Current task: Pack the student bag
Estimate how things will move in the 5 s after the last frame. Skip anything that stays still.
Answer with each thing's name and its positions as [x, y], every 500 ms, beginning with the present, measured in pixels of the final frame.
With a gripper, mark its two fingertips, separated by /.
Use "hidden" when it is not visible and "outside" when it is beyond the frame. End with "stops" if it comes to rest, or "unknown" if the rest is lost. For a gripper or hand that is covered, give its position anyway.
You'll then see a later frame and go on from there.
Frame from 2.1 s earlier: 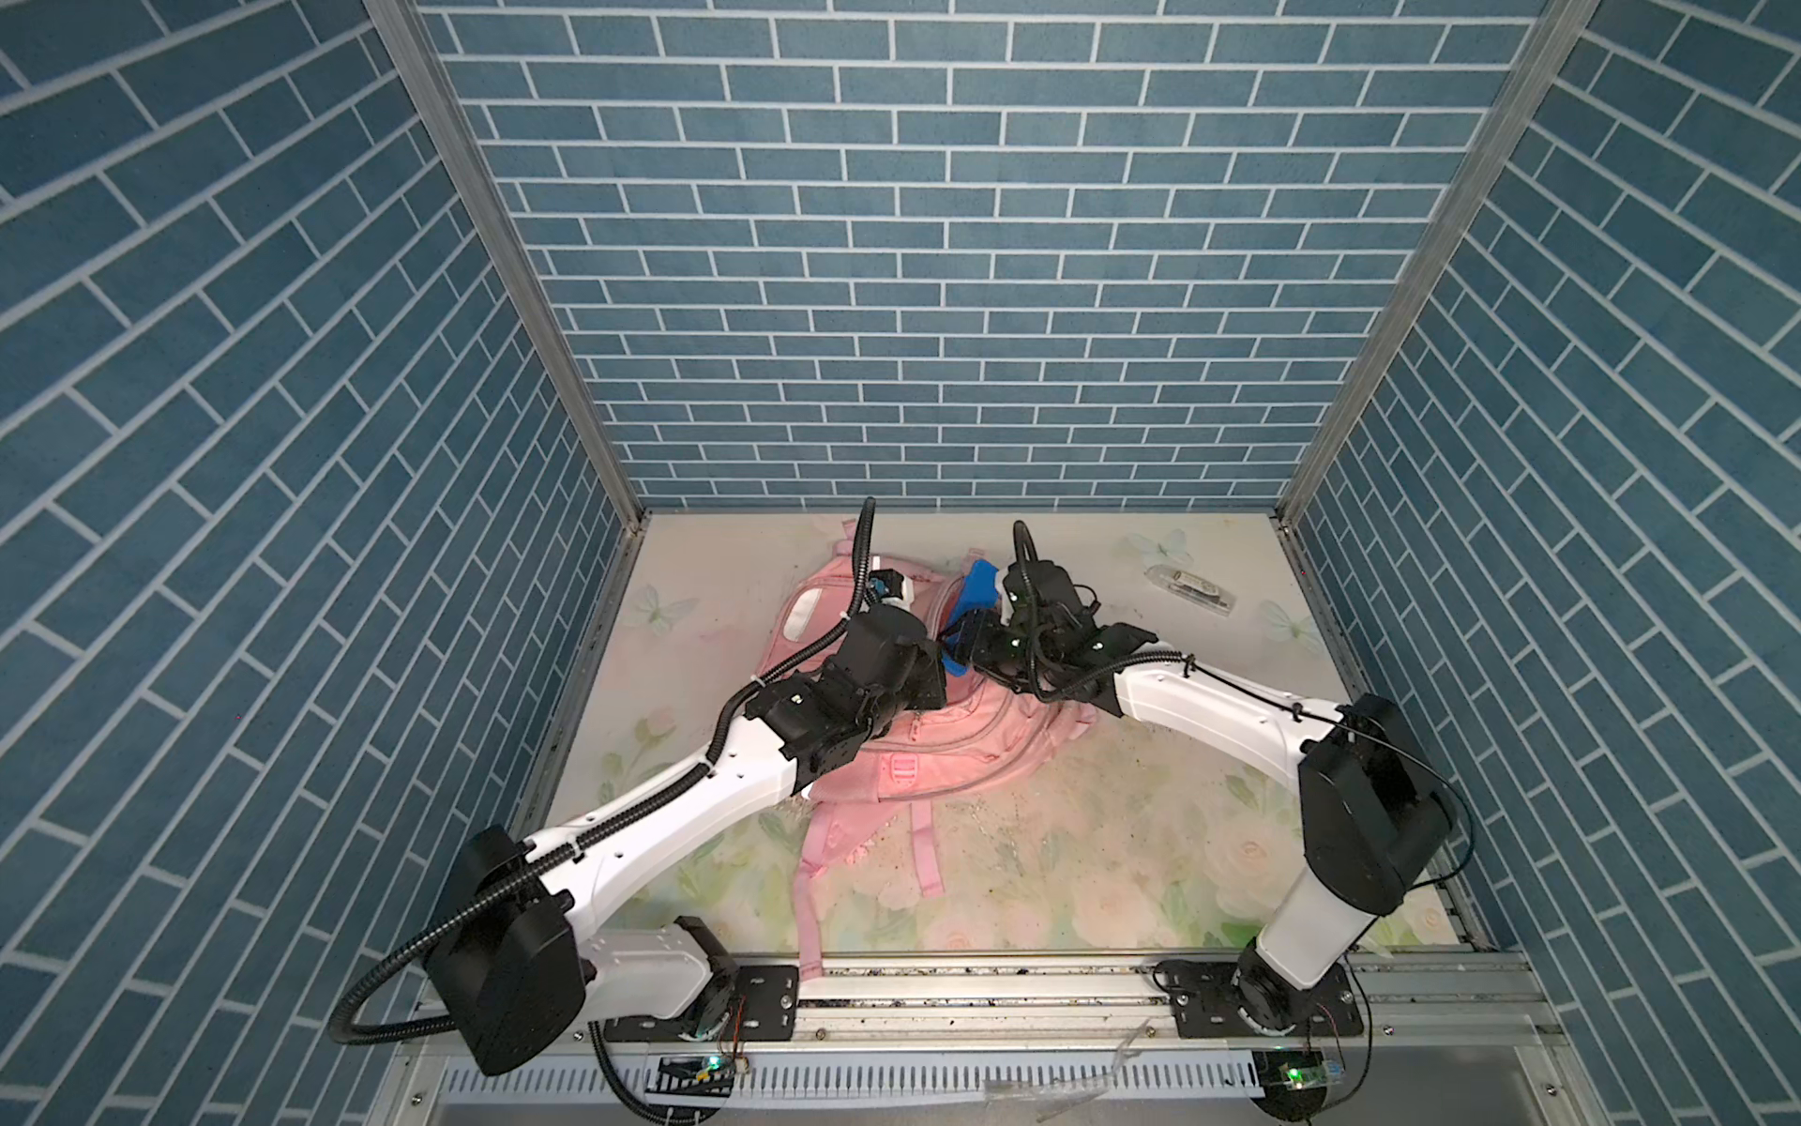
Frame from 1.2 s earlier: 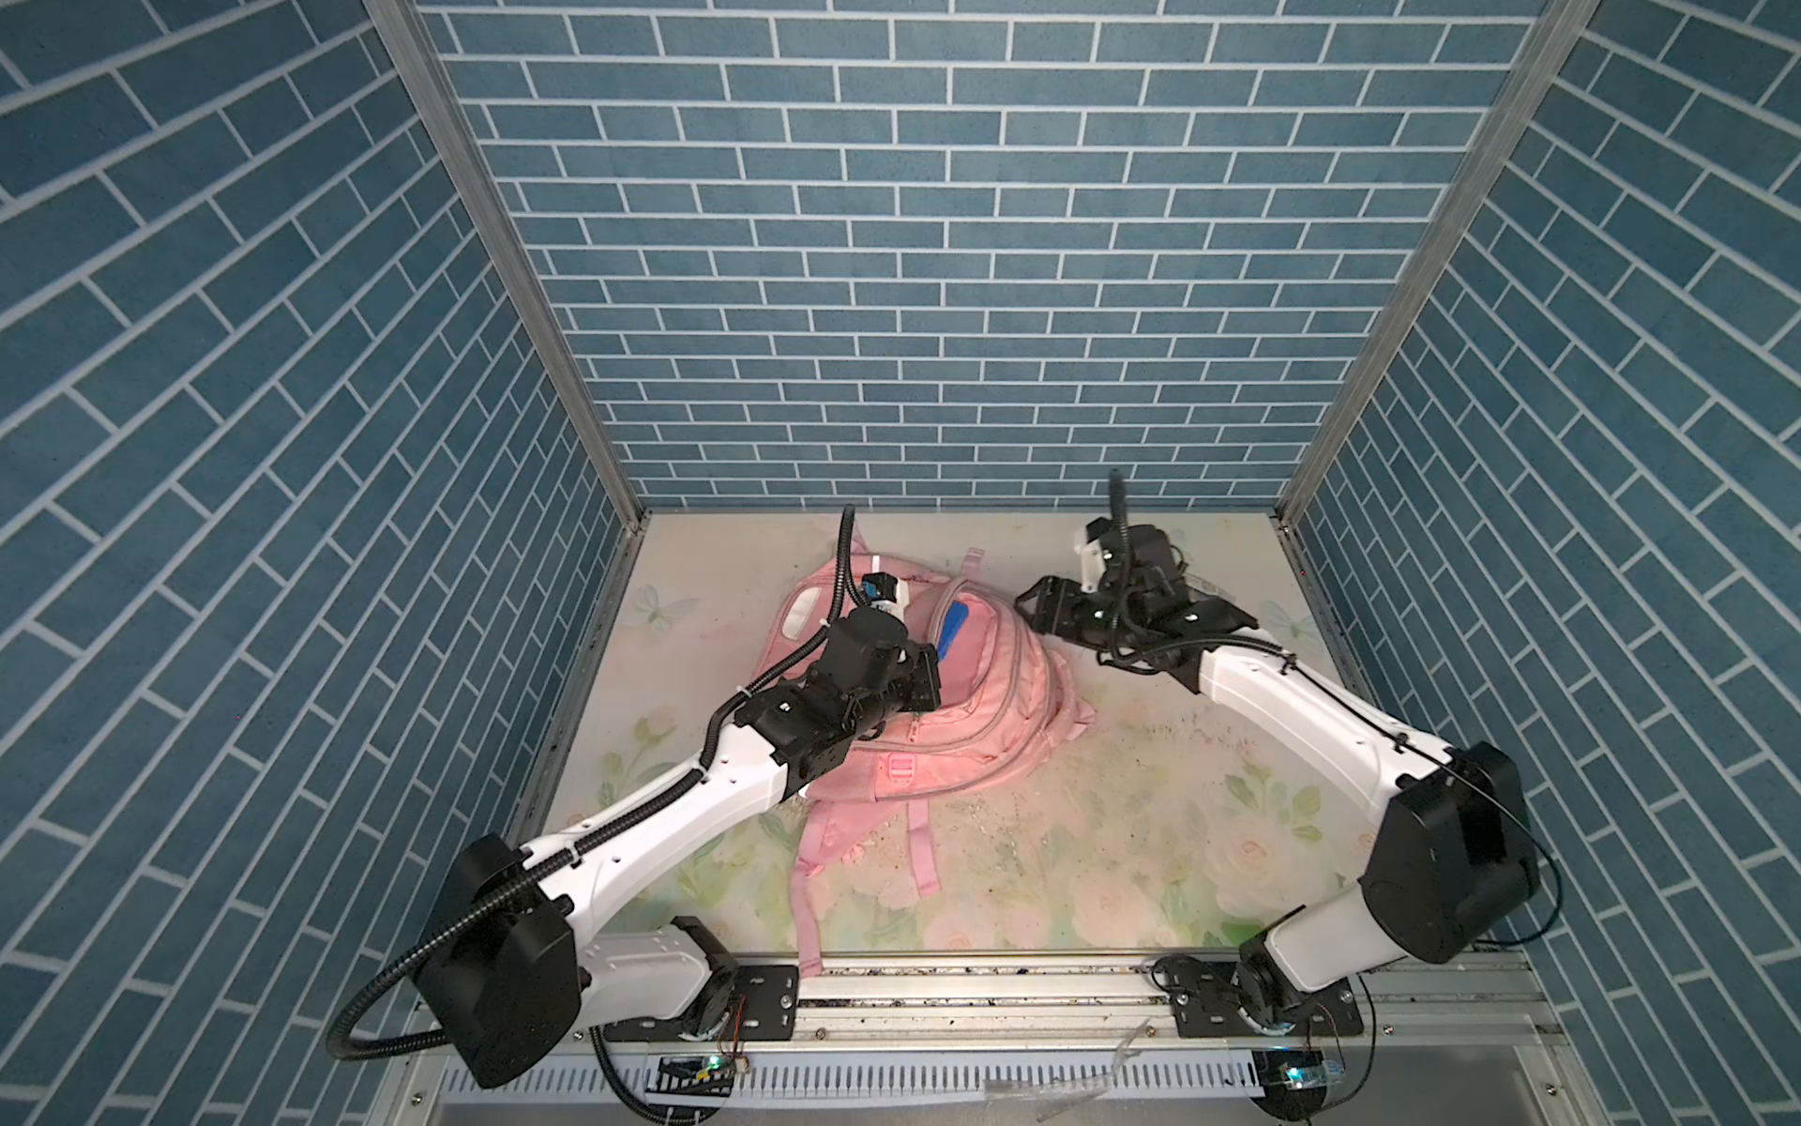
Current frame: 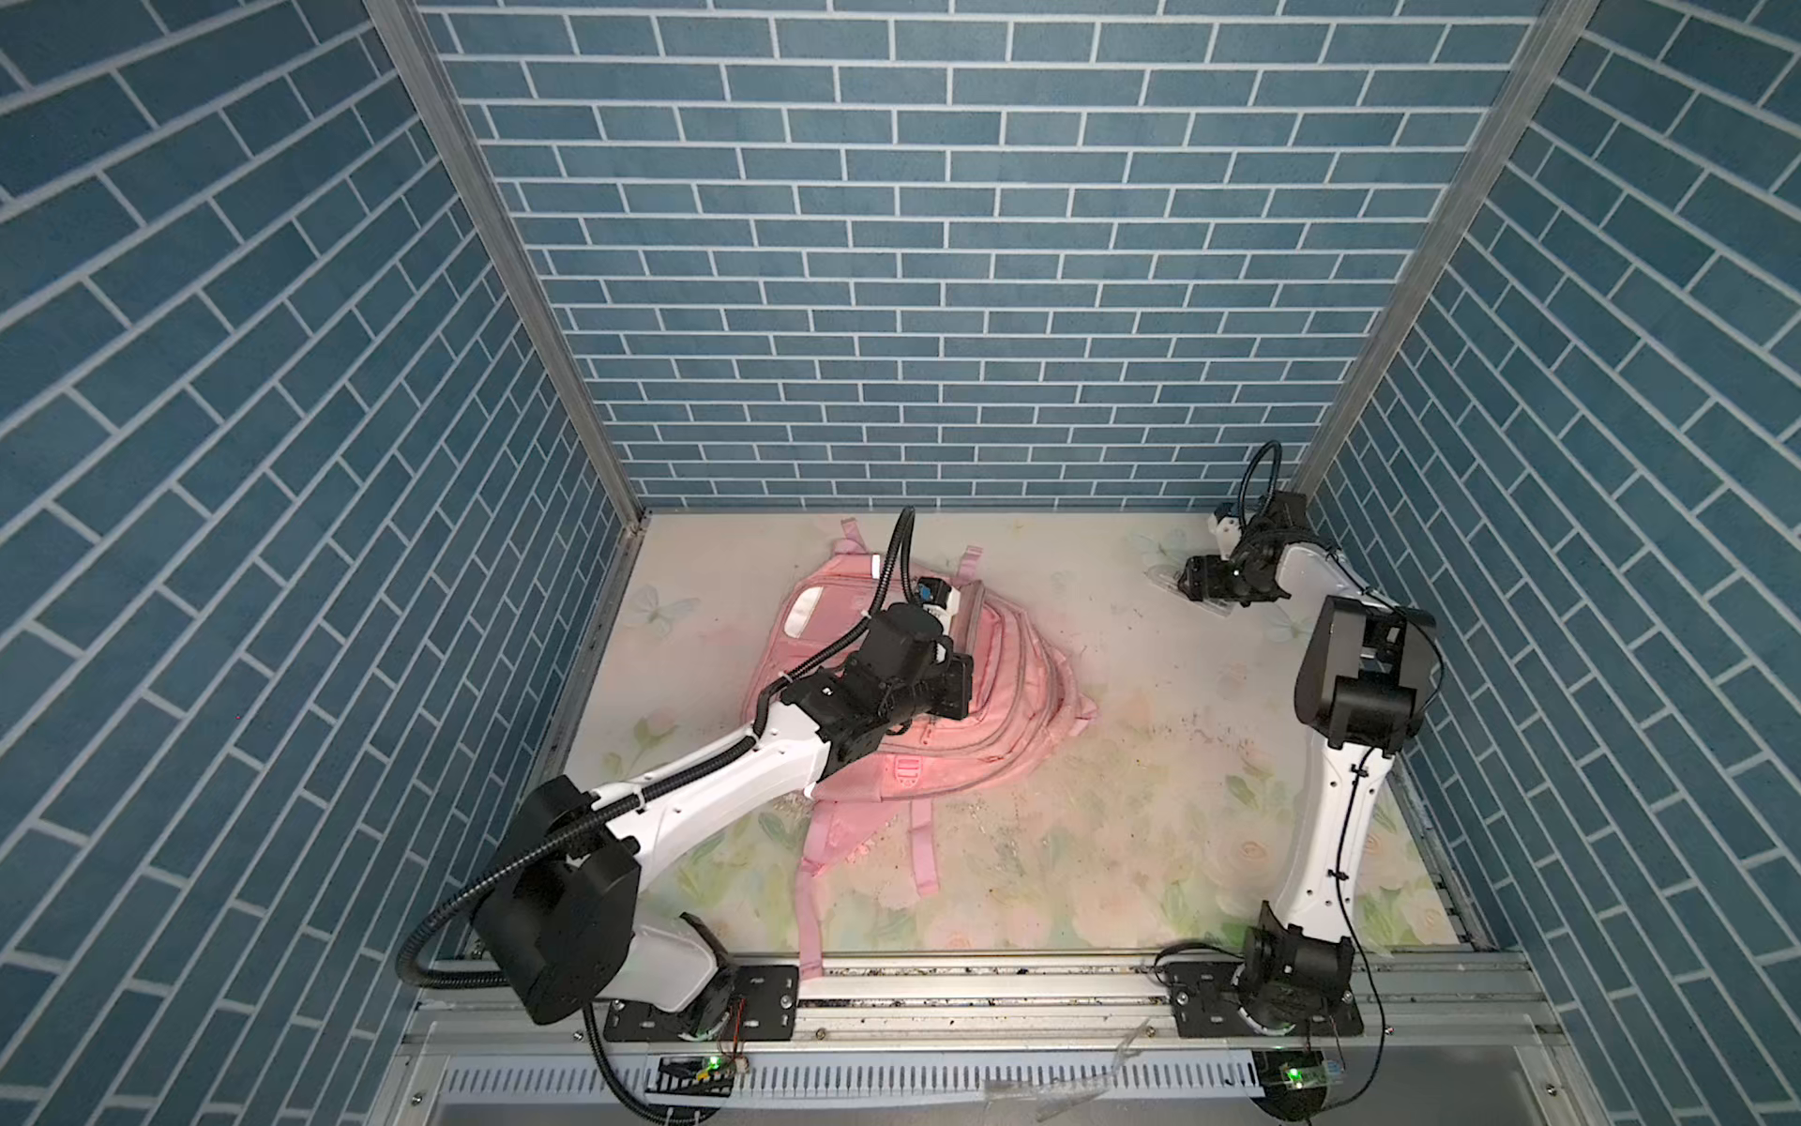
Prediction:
small clear plastic case: [1190, 586] [1185, 583] [1182, 577] [1140, 572] [1053, 645] [991, 650] hidden hidden hidden hidden hidden
robot's left gripper: [969, 666]/[972, 667] [973, 667]/[977, 667] [973, 666]/[976, 666] [955, 663]/[958, 664] [948, 656]/[951, 656] [958, 658]/[961, 658] [952, 650]/[955, 650] [954, 653]/[972, 656] [903, 684]/[926, 722] [910, 690]/[919, 728] [934, 716]/[936, 720]
robot's right gripper: [1177, 584]/[1220, 585] [1175, 602]/[1216, 602] [1173, 602]/[1199, 600] [1135, 593]/[1161, 595] [1042, 667]/[1062, 680] [976, 664]/[994, 682] [938, 648]/[968, 675] [1015, 648]/[1042, 667] [1023, 667]/[1050, 679] [1021, 693]/[1048, 689] [1054, 699]/[1073, 689]

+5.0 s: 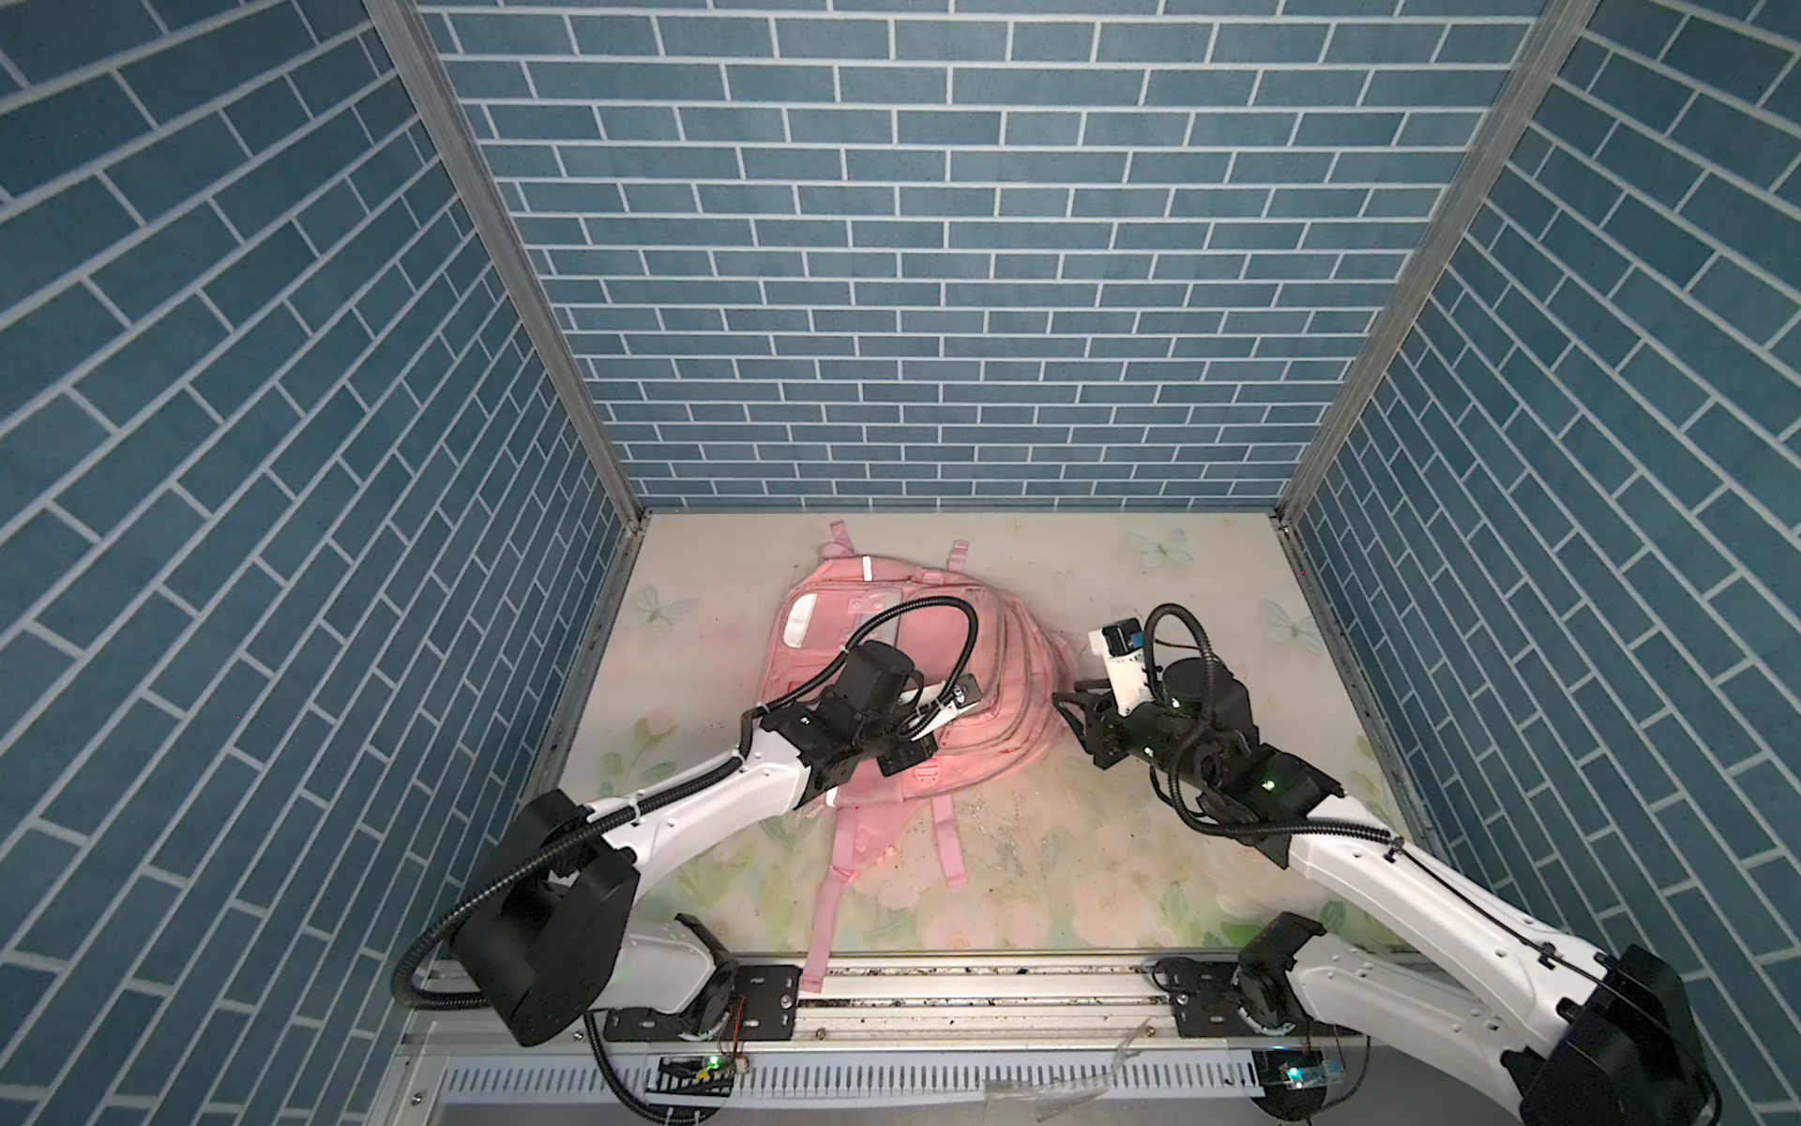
pink backpack: [915, 678] [938, 702] [951, 721] stops
robot's left gripper: [934, 716]/[935, 720] [989, 705]/[992, 708] [1019, 712]/[1022, 714] stops
robot's right gripper: [1054, 699]/[1073, 689] [1033, 750]/[1047, 735] [1027, 727]/[1043, 713] [1020, 728]/[1041, 711] [1038, 707]/[1047, 701] [1046, 710]/[1066, 699] [1045, 709]/[1057, 702] [1032, 713]/[1050, 699] [1049, 702]/[1054, 699] [1043, 716]/[1053, 707] [1029, 713]/[1044, 701]

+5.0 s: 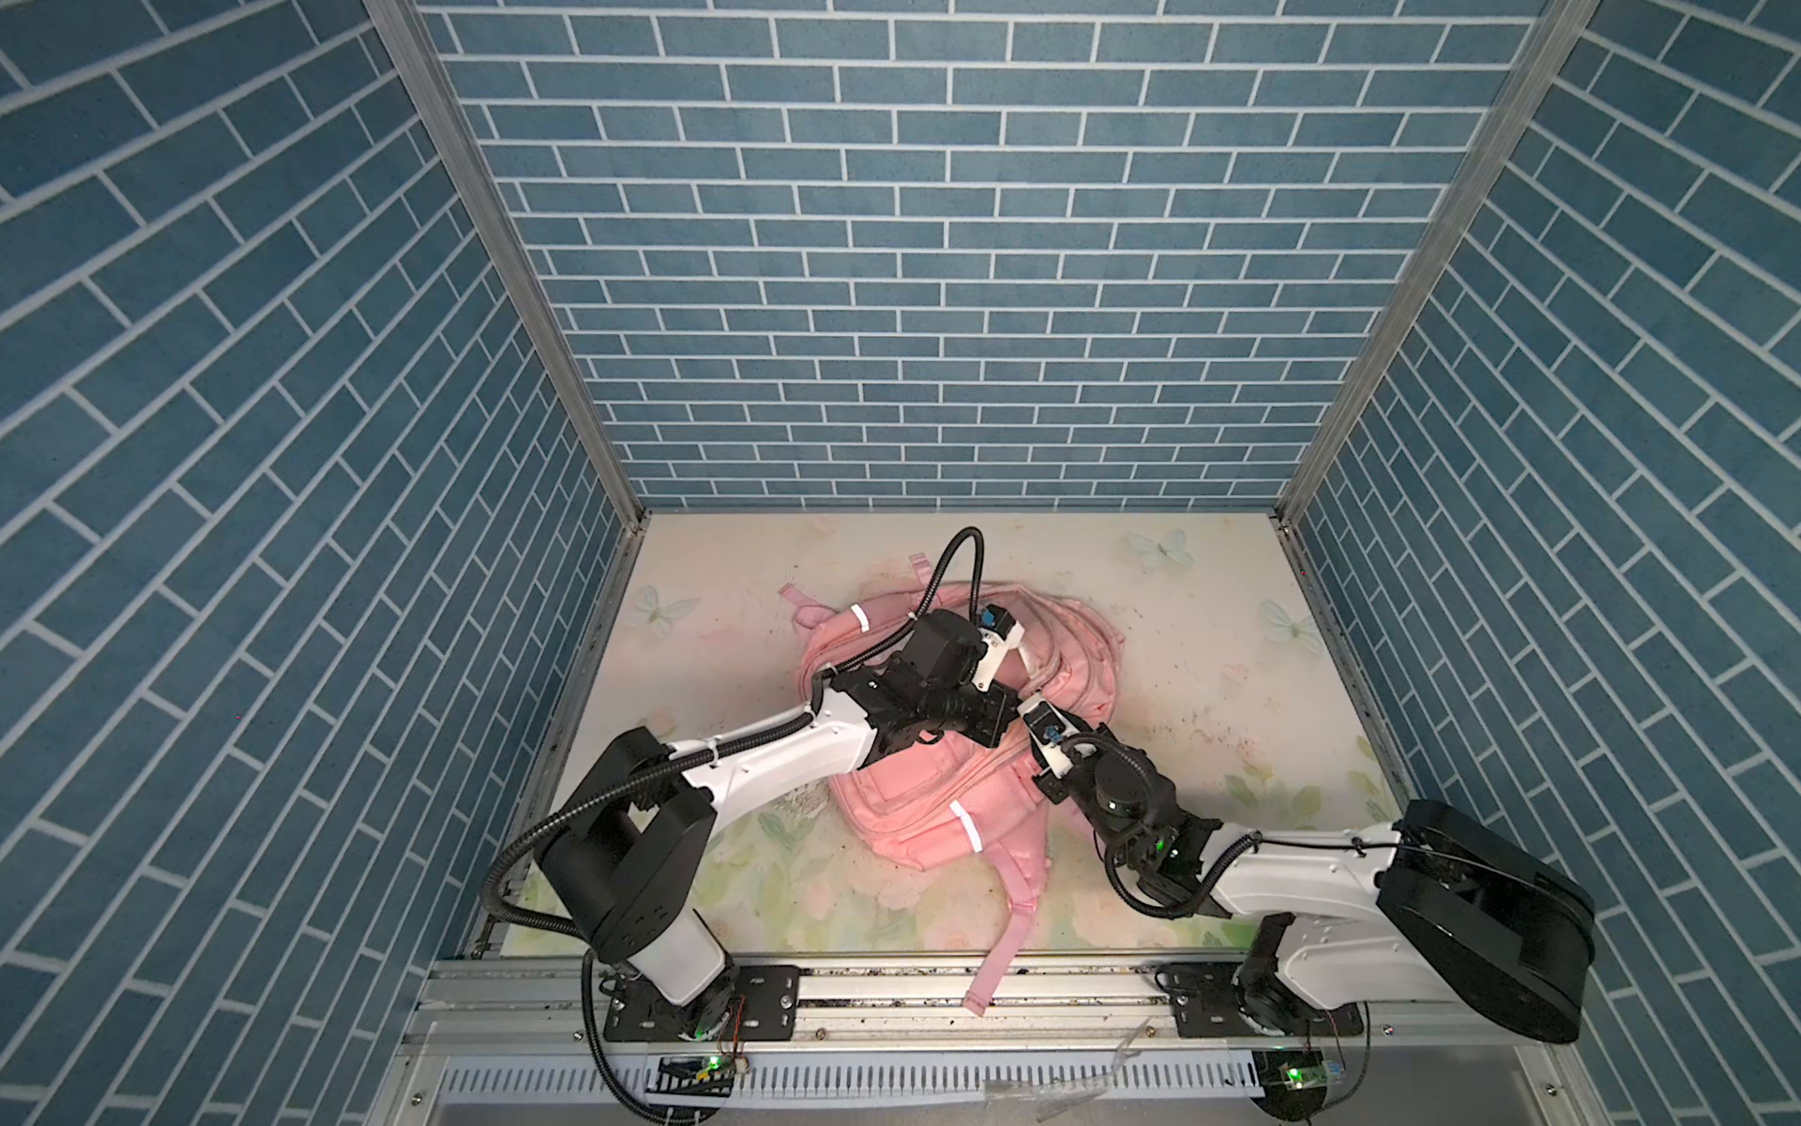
pink backpack: [951, 721] [953, 723] [954, 723] [954, 725] [957, 726] [957, 727] [954, 729] [950, 731] [940, 731] [929, 713] [917, 689]
robot's left gripper: [1022, 709]/[1025, 710] [1024, 710]/[1027, 711] [1023, 712]/[1027, 714] [1024, 711]/[1028, 712] [1031, 710]/[1034, 711] [1037, 705]/[1040, 706] [1034, 709]/[1037, 710] [1028, 711]/[1031, 712] [1008, 719]/[1011, 721] [974, 703]/[975, 707] [921, 699]/[951, 717]
robot's right gripper: [1029, 713]/[1044, 701] [1042, 706]/[1048, 701] [1045, 705]/[1046, 704] [1036, 720]/[1055, 705] [1039, 710]/[1060, 698] [1062, 699]/[1063, 698] [1056, 701]/[1058, 701] [1057, 702]/[1058, 701] [1070, 684]/[1071, 683] [1052, 688]/[1053, 688] [1028, 691]/[1029, 690]

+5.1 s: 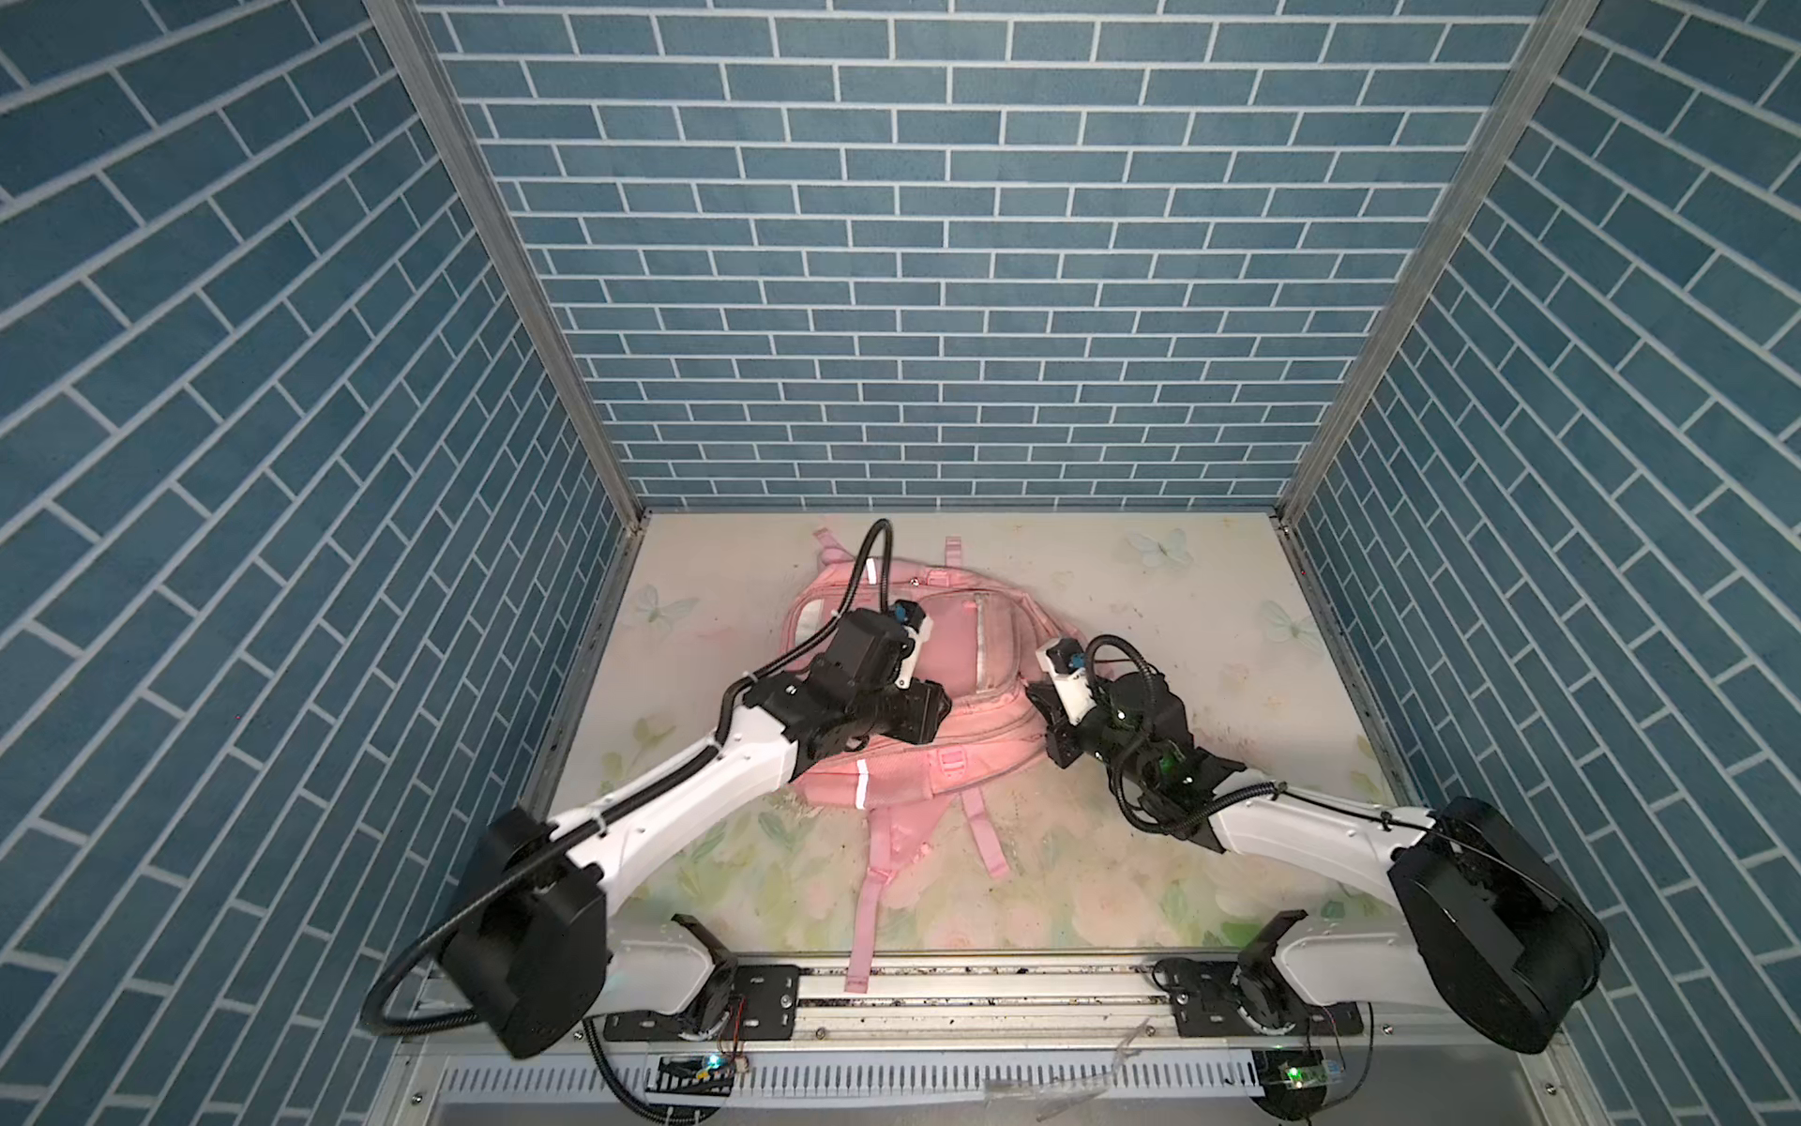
pink backpack: [915, 684] [912, 678] [909, 676] [919, 662] [921, 646] [909, 644] [903, 645] stops
robot's left gripper: [917, 699]/[951, 708] [950, 732]/[970, 704] [959, 707]/[960, 704] [951, 701]/[954, 698] [888, 659]/[902, 655] [904, 696]/[933, 667] [946, 700]/[959, 661] [942, 693]/[948, 668] [940, 675]/[940, 672] [931, 671]/[932, 668] [925, 676]/[926, 673]
robot's right gripper: [1027, 693]/[1028, 692] [1022, 698]/[1023, 698] [1026, 706]/[1027, 705] [1044, 654]/[1045, 654] [1000, 685]/[1001, 684] [997, 696]/[999, 695] [1009, 689]/[1026, 669] [997, 684]/[1013, 663] [993, 687]/[1007, 665] [991, 682]/[1003, 665] [971, 698]/[980, 678]

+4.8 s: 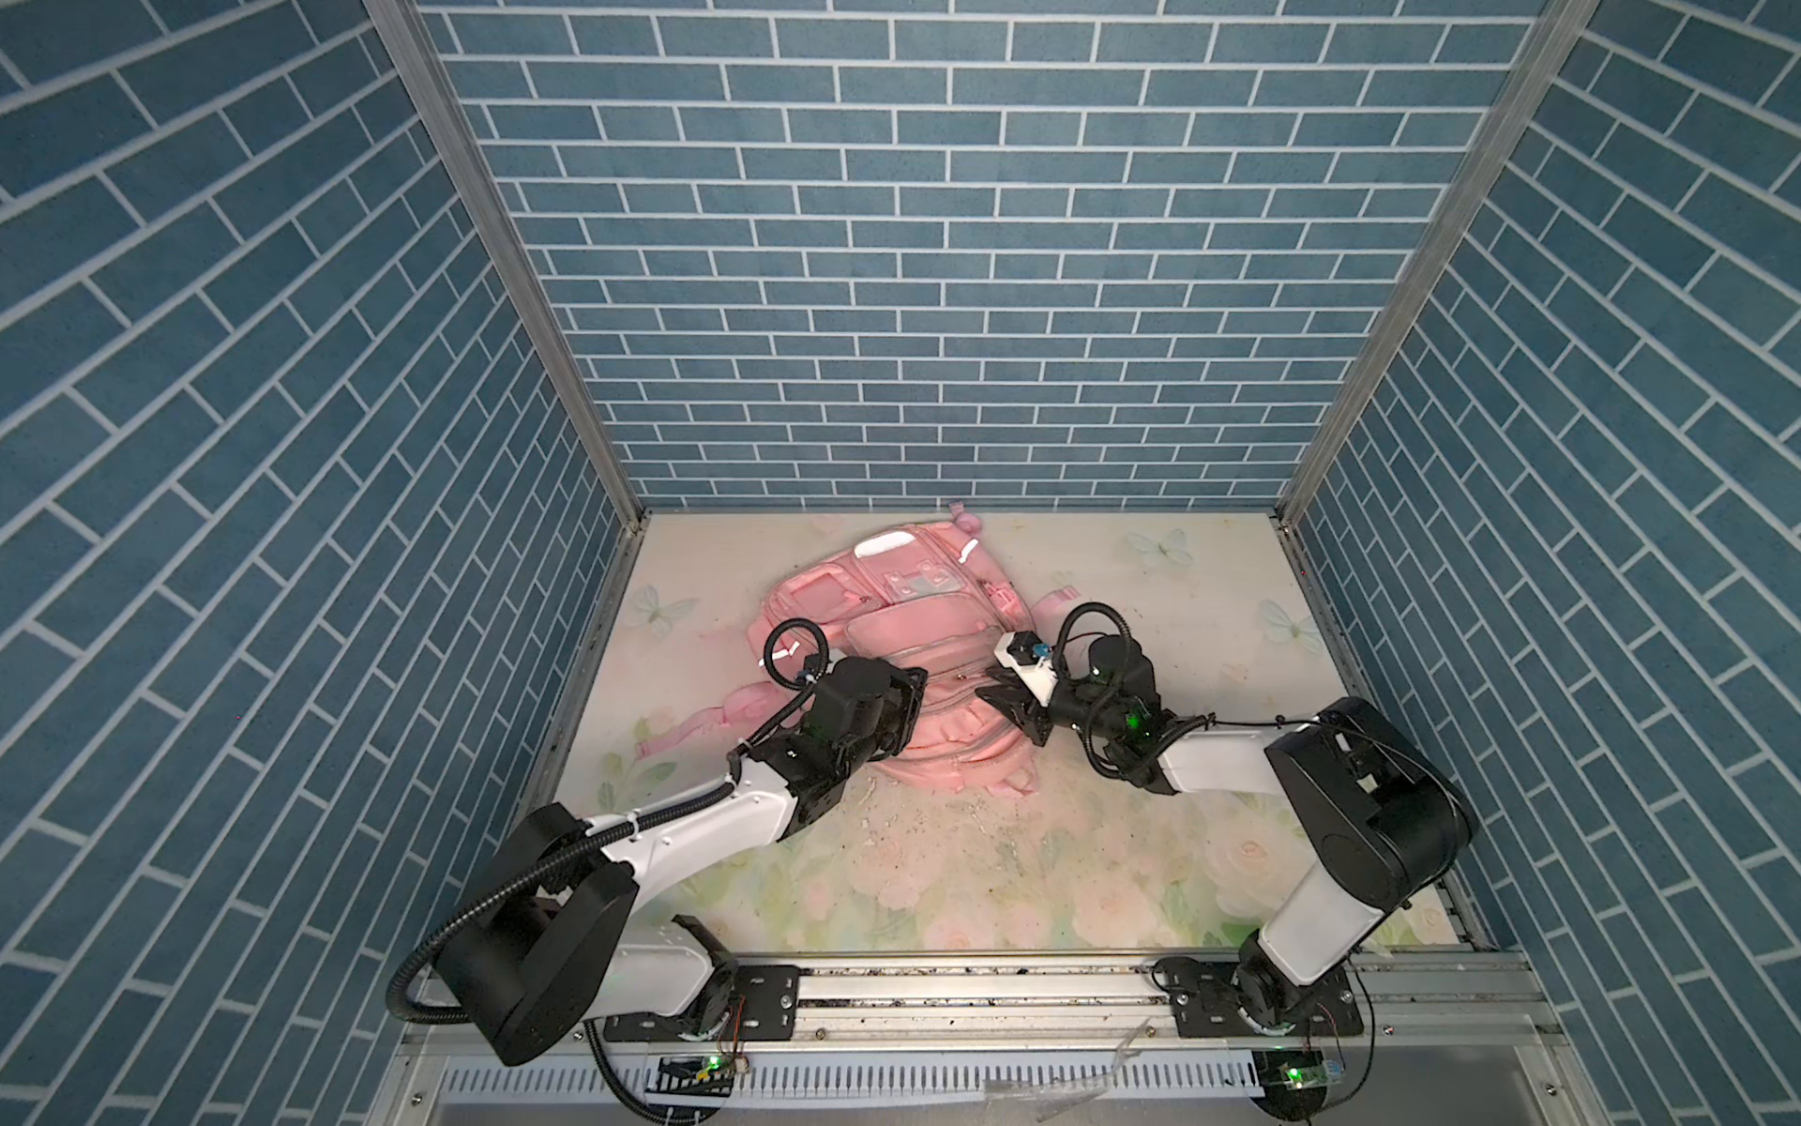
robot's left gripper: [924, 675]/[925, 672] [923, 674]/[924, 671] [923, 675]/[923, 673] [922, 676]/[923, 673] [921, 676]/[922, 674] [903, 684]/[903, 681] [864, 688]/[865, 685] [825, 647]/[842, 623] [893, 702]/[908, 674] [896, 680]/[897, 677] [890, 686]/[896, 675]
robot's right gripper: [976, 693]/[985, 675] [967, 685]/[974, 667] [985, 691]/[992, 680] [971, 689]/[980, 672] [957, 690]/[963, 676] [956, 691]/[957, 689] [987, 674]/[988, 672] [945, 694]/[947, 692] [943, 705]/[944, 702] [951, 703]/[952, 701] [969, 689]/[976, 679]

